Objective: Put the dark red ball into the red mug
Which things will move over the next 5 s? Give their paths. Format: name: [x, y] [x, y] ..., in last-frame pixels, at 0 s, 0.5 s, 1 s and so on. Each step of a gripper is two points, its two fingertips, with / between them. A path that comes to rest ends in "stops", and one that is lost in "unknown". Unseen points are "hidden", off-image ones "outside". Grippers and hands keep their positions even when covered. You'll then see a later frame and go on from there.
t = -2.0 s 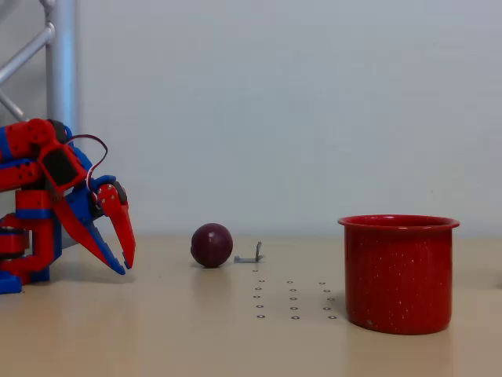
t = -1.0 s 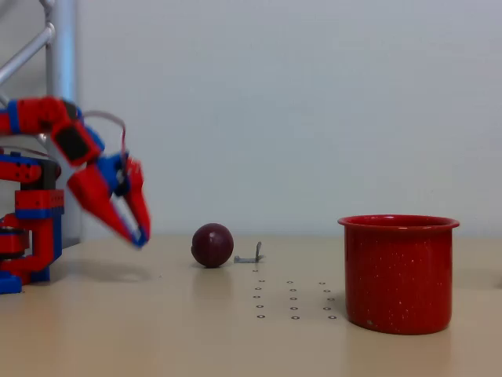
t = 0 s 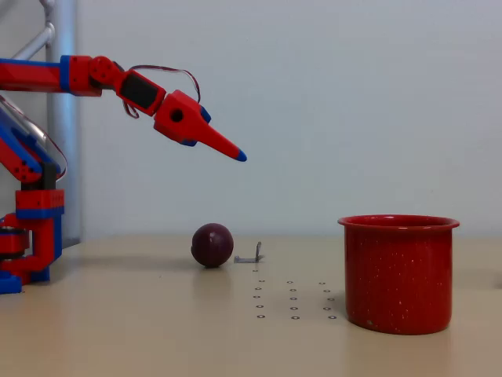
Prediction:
dark red ball: [212, 245] [212, 245] [212, 245] [212, 245] [212, 244] [211, 245] [211, 245] [210, 245] [204, 246] [198, 246] [197, 247]
gripper: [243, 162]/[244, 162] [227, 189]/[220, 194] [224, 210]/[222, 204] [228, 231]/[228, 221] [207, 229]/[204, 217] [219, 215]/[217, 205] [227, 228]/[226, 217] [210, 249]/[208, 237] [216, 249]/[215, 241] [229, 235]/[231, 227] [204, 235]/[211, 226]

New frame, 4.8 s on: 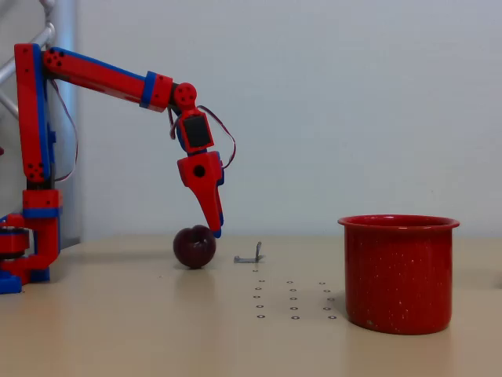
dark red ball: [195, 247] [200, 247] [202, 247] [191, 247] [195, 247] [198, 247] [194, 247] [189, 248] [185, 250] [191, 236] [212, 208]
gripper: [220, 237]/[222, 228] [190, 222]/[206, 211] [171, 226]/[196, 217] [179, 221]/[202, 210] [177, 229]/[204, 222] [188, 231]/[214, 226] [196, 240]/[219, 233] [195, 241]/[217, 233] [175, 261]/[190, 255] [173, 261]/[188, 256] [188, 232]/[208, 226]

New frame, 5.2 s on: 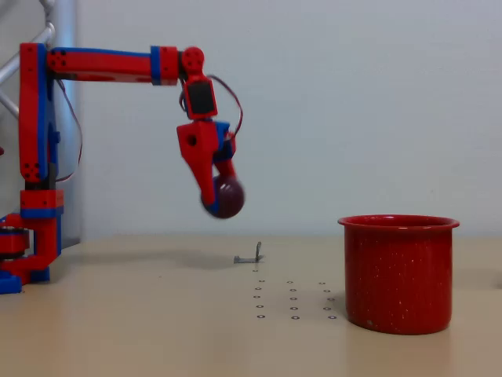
dark red ball: [223, 197] [265, 169] [307, 141] [340, 141] [369, 147] [385, 187] [388, 222] hidden hidden hidden hidden
gripper: [213, 213]/[233, 205] [270, 158]/[287, 147] [306, 156]/[325, 144] [345, 153]/[366, 141] [372, 166]/[391, 154] [392, 191]/[408, 177] [394, 167]/[426, 134] [269, 133]/[269, 133] [175, 186]/[175, 186] [124, 267]/[124, 267] [121, 279]/[121, 279]

